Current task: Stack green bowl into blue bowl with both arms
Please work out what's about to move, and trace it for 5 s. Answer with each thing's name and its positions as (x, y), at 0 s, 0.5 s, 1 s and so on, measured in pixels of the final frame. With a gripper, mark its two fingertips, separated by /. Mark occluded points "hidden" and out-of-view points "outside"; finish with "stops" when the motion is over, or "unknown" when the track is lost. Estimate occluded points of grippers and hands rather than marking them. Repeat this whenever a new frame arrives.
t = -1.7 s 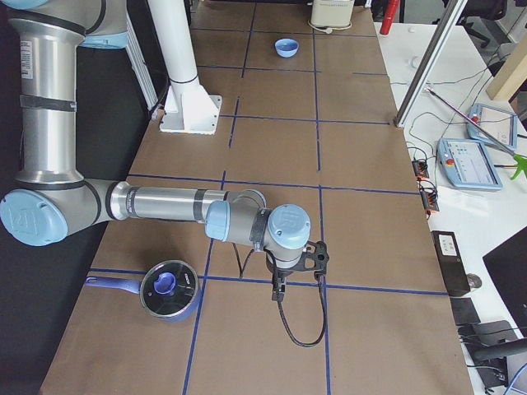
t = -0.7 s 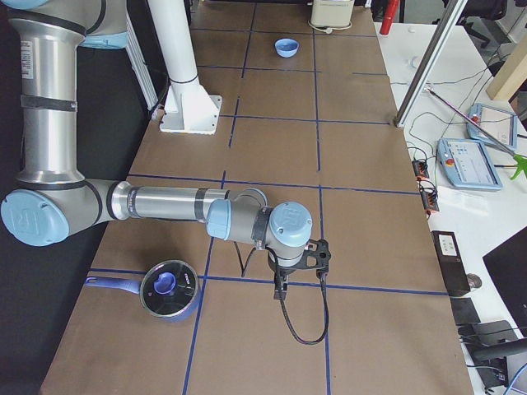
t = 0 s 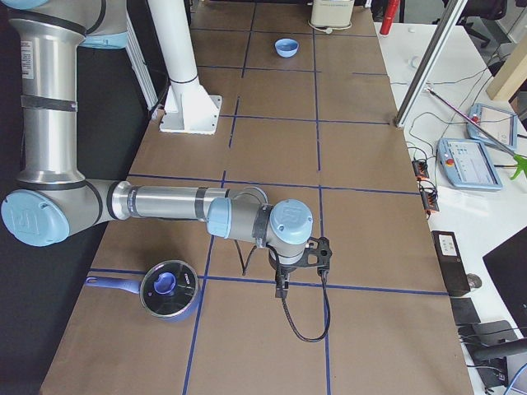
blue bowl: (287, 48) (287, 48) (287, 48) (287, 48) (287, 48) (287, 48) (291, 52) (293, 67) (284, 97) (281, 108) (281, 110)
robot's left gripper: outside outside/(293, 0) (291, 13)/(291, 17) (290, 30)/(291, 34) (285, 41)/(286, 45) (284, 45)/(284, 46) (285, 45)/(285, 45) (290, 59)/(290, 59) (277, 93)/(277, 94) (275, 103)/(275, 103) (278, 98)/(280, 101)
robot's right gripper: (282, 259)/(280, 290) (283, 257)/(282, 288) (285, 257)/(284, 288) (286, 257)/(285, 288) (286, 257)/(286, 288) (287, 256)/(287, 287) (289, 254)/(289, 285) (290, 251)/(291, 282) stops

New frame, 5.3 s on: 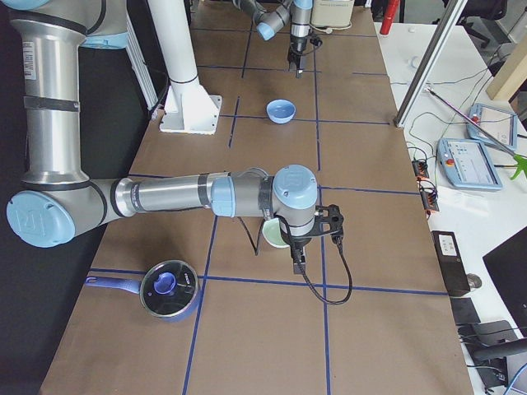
green bowl: (280, 230) (280, 230) (280, 230) (281, 229) (281, 228) (281, 219) (282, 199) (293, 154) (304, 110) (300, 97) (287, 101)
robot's left gripper: (287, 79)/(293, 84) (297, 51)/(304, 54) (296, 30)/(301, 35) (294, 19)/(298, 25) (293, 19)/(297, 25) (293, 20)/(297, 25) (292, 20)/(296, 25) (292, 20)/(296, 26) (299, 18)/(304, 26) (304, 12)/(306, 22) (306, 10)/(308, 20)
robot's right gripper: (294, 240)/(297, 271) (296, 224)/(300, 251) (290, 225)/(291, 250) (281, 234)/(281, 259) (278, 238)/(278, 260) (278, 242)/(277, 253) (277, 229)/(277, 230) (303, 166)/(303, 167) (305, 120)/(305, 121) (292, 104)/(291, 105) (282, 109)/(281, 110)

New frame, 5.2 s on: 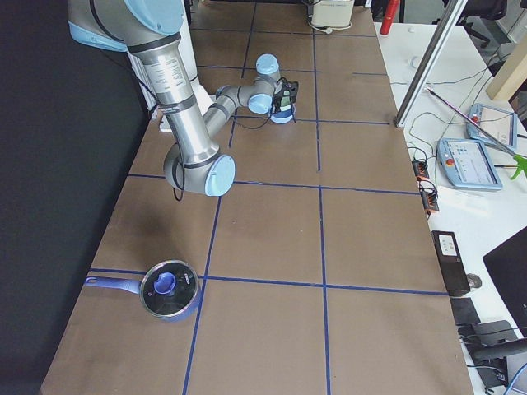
robot's left gripper: (306, 10)/(308, 20) (306, 10)/(308, 20) (306, 11)/(308, 21) (308, 7)/(309, 17) outside/(308, 7) outside outside/(290, 1) outside/(287, 2) outside/(286, 3) outside/(287, 2) outside
robot's right gripper: (279, 111)/(279, 111) (278, 111)/(277, 112) (285, 105)/(283, 117) (299, 111)/(297, 128) (311, 138)/(313, 156) (313, 195)/(321, 218) (309, 231)/(318, 257) (296, 253)/(297, 283) (293, 253)/(293, 283) stops

